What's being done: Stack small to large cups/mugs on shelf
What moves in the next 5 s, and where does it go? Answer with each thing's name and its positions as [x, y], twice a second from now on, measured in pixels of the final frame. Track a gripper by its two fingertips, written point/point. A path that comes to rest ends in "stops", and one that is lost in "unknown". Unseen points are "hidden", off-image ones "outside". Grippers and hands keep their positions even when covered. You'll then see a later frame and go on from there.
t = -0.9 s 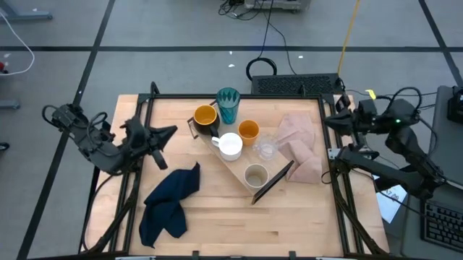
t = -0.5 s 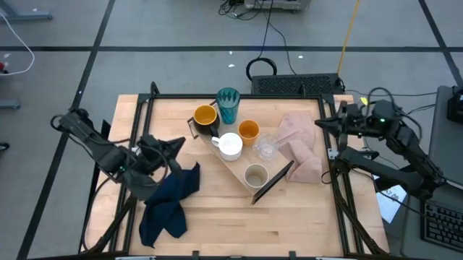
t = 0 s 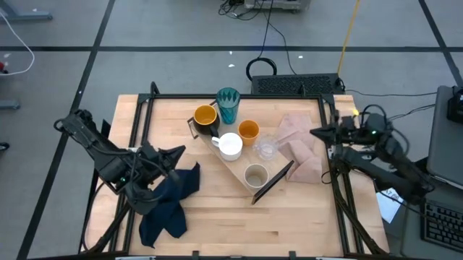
robot's left gripper: [186, 145]/[186, 145] [189, 149]/[189, 149] [193, 148]/[193, 148] [197, 153]/[197, 153] [200, 153]/[200, 153] [195, 157]/[196, 157] [195, 157]/[195, 157] [192, 157]/[192, 159] [186, 165]/[186, 167] [182, 149]/[182, 151] [182, 148]/[182, 150]
robot's right gripper: [310, 130]/[310, 130] [298, 136]/[298, 136] [294, 132]/[294, 132] [291, 135]/[291, 135] [292, 131]/[292, 131] stops

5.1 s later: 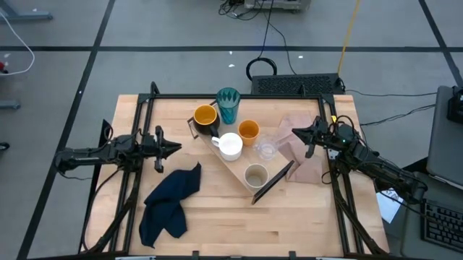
robot's right gripper: [292, 130]/[292, 130] [292, 130]/[292, 130] [292, 137]/[292, 137] [289, 152]/[289, 152] [289, 157]/[289, 157] stops

